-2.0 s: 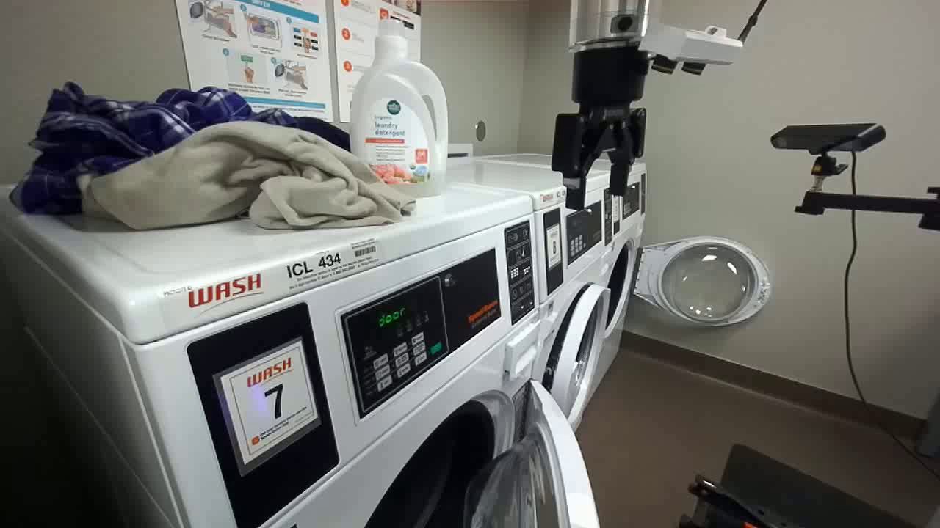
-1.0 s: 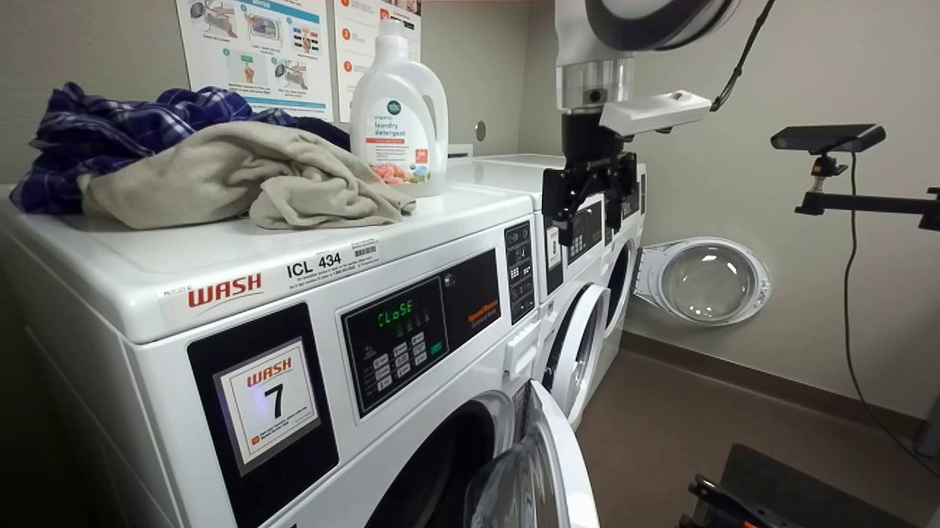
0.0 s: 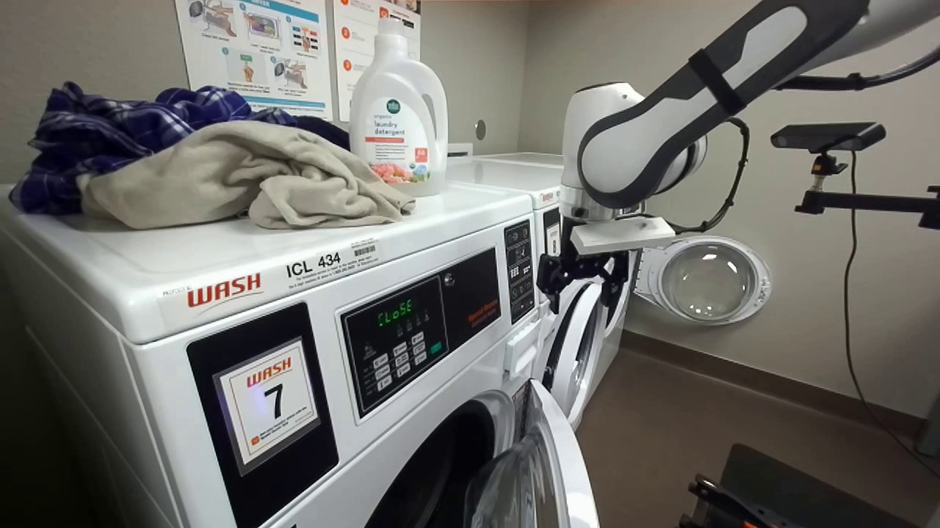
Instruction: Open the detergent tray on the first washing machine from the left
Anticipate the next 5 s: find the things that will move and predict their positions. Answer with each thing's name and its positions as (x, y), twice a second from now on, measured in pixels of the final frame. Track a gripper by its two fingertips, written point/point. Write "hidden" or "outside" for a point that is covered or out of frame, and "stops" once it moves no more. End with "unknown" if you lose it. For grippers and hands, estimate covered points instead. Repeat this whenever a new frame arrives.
gripper: (601, 303)/(555, 311) (626, 319)/(579, 319) (623, 331)/(577, 323) (605, 338)/(561, 326) (592, 335)/(550, 323) (579, 339)/(539, 327) (566, 339)/(527, 328) stops

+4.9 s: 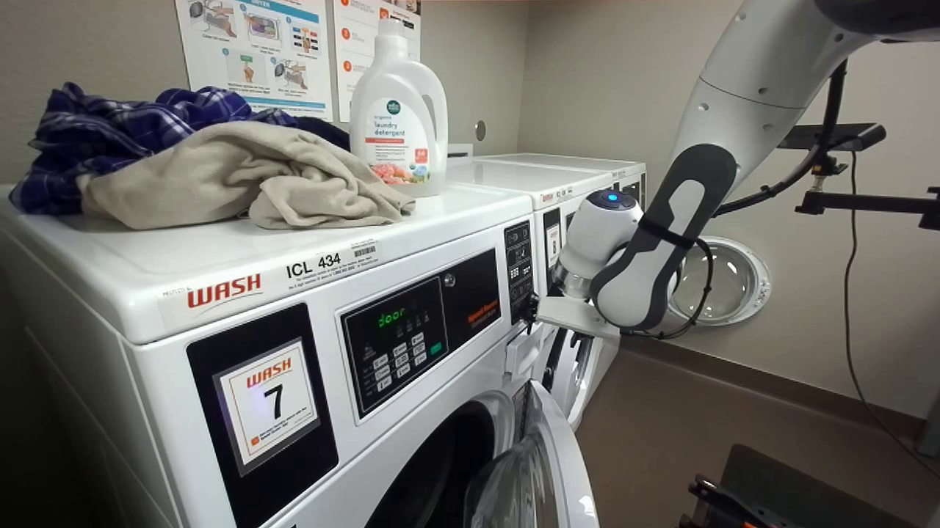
gripper: (570, 341)/(530, 331) (596, 364)/(553, 358) (605, 375)/(561, 369) (587, 343)/(544, 333) (580, 332)/(539, 320) (572, 334)/(532, 320) (568, 342)/(528, 328) (565, 344)/(526, 331) (568, 345)/(529, 332) (588, 356)/(547, 347) (596, 357)/(554, 352)

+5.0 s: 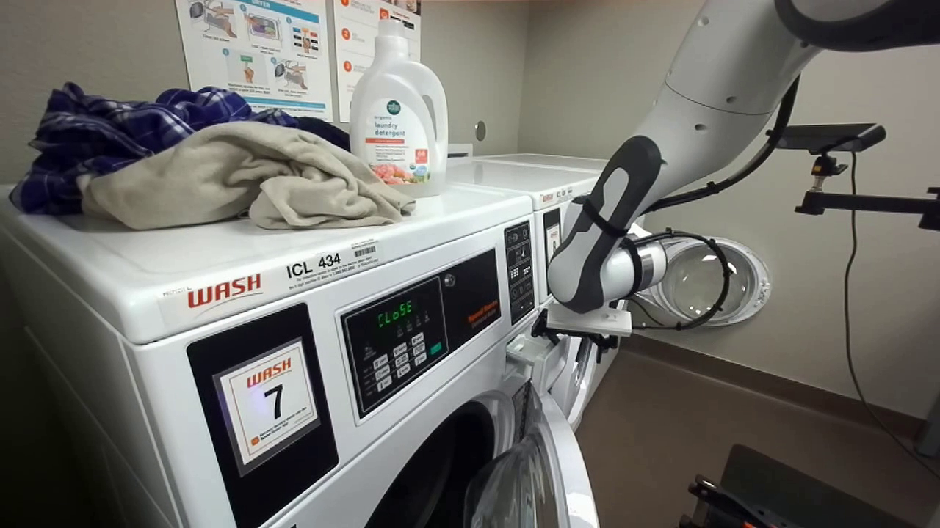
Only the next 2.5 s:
gripper: (596, 357)/(554, 352) (606, 356)/(563, 357) (613, 356)/(570, 360) (609, 352)/(566, 356) (586, 325)/(542, 324) (574, 289)/(527, 284)

